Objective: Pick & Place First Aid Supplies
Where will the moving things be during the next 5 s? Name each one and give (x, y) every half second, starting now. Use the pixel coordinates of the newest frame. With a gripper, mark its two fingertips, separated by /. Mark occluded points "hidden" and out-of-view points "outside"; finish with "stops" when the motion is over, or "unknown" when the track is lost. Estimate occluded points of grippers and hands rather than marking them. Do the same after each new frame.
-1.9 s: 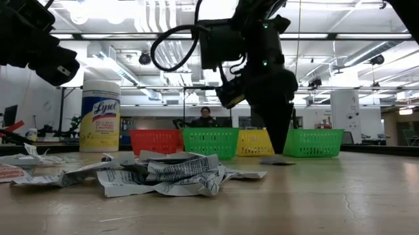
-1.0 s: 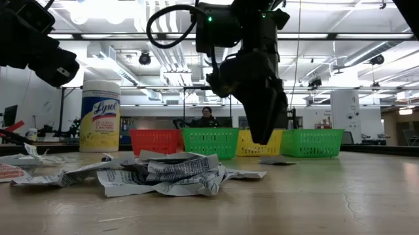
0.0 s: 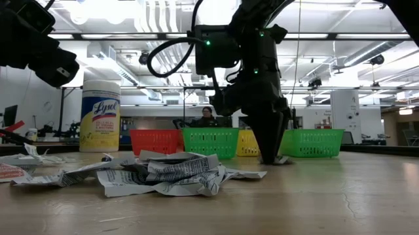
small grey paper scrap: (275, 160) (268, 128) (262, 109) (256, 99) (250, 89) (248, 100) (250, 111) (250, 128) hidden hidden hidden
robot's right gripper: (270, 171)/(272, 170) (261, 139)/(261, 139) (246, 82)/(246, 82) (245, 60)/(245, 60) (244, 73)/(244, 73) (245, 103)/(245, 103) (244, 111)/(244, 111) (247, 126)/(247, 126) (250, 134)/(250, 134) (251, 134)/(250, 134) (256, 130)/(255, 130)

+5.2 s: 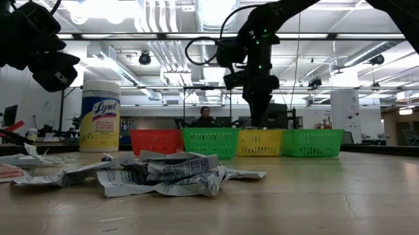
robot's left gripper: (74, 65)/(63, 54) (74, 65)/(63, 54) (74, 65)/(63, 55) (74, 65)/(63, 56) (72, 73)/(60, 65) (71, 76)/(59, 69) stops
robot's right gripper: (255, 125)/(254, 125) (251, 107)/(251, 107) (249, 88)/(247, 89) (226, 58)/(225, 60) (198, 24)/(197, 29) (207, 28)/(206, 34) (233, 32)/(227, 49) (242, 85)/(231, 104) (243, 93)/(231, 112) (249, 159)/(237, 166) (234, 176)/(230, 175)

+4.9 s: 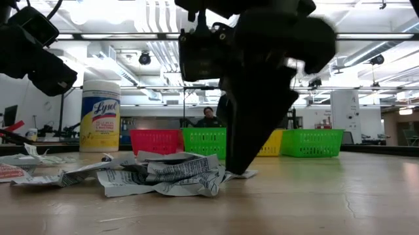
flat newspaper scrap: (238, 174) (244, 171) (250, 168) (251, 160) (251, 141) (242, 92) (237, 49) (236, 31) (235, 48) (244, 71) hidden
robot's right gripper: (235, 175)/(230, 175) (256, 181)/(251, 177) (253, 181)/(252, 177) (256, 182)/(255, 180) (252, 162)/(252, 162) (246, 91)/(246, 91) (229, 15)/(229, 15) (236, 25)/(236, 25) (233, 45)/(233, 45) (247, 81)/(247, 81) (248, 111)/(248, 111)

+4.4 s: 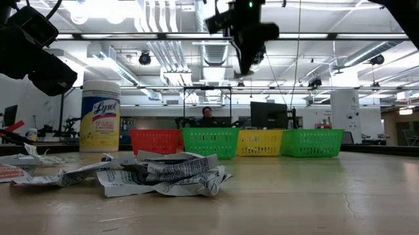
robot's left gripper: (70, 79)/(59, 71) (77, 80)/(67, 73) stops
robot's right gripper: (244, 74)/(244, 74) (247, 107)/(247, 107) (248, 123)/(248, 123) (251, 132)/(251, 132) (246, 134)/(246, 134) (249, 135)/(246, 133) (248, 118)/(245, 116) (236, 95)/(236, 96) (231, 79)/(231, 81) (236, 64)/(234, 66) (216, 30)/(214, 36)

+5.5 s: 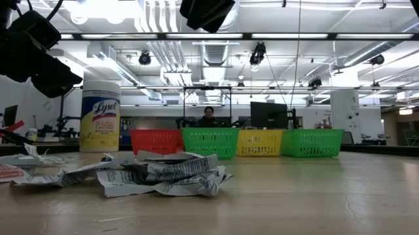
small crumpled newspaper scrap: hidden hidden hidden hidden hidden hidden (227, 169) (232, 168) (238, 167) (254, 166) (268, 160)
creased newspaper piece: (187, 166) (187, 166) (187, 166) (186, 166) (186, 167) (186, 167) (191, 167) (194, 167) (201, 167) (216, 168) (225, 168)
robot's right gripper: (198, 14)/(194, 22) (213, 58)/(206, 67) (218, 97)/(203, 103) (219, 119)/(199, 121) (207, 172)/(191, 167) (220, 176)/(207, 171) (239, 178)/(230, 175) (237, 177)/(234, 176) (243, 178)/(242, 178) (257, 171)/(257, 171) (274, 162)/(274, 162)

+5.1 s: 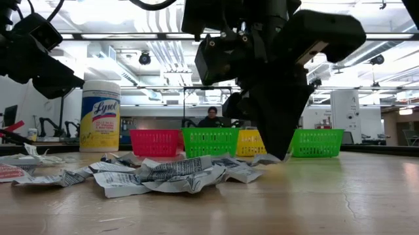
small crumpled newspaper scrap: (271, 158) (292, 149) (295, 117) (299, 84) (246, 49) (235, 58) (234, 68) (239, 80) (251, 99) hidden hidden
creased newspaper piece: (226, 168) (237, 170) stops
robot's right gripper: (277, 160)/(277, 160) (299, 150)/(299, 150) (310, 128)/(310, 128) (304, 79)/(304, 79) (246, 43)/(246, 43) (232, 54)/(232, 54) (231, 70)/(231, 70) (238, 82)/(238, 82) (248, 99)/(248, 99) (252, 120)/(252, 120) (251, 138)/(250, 138)

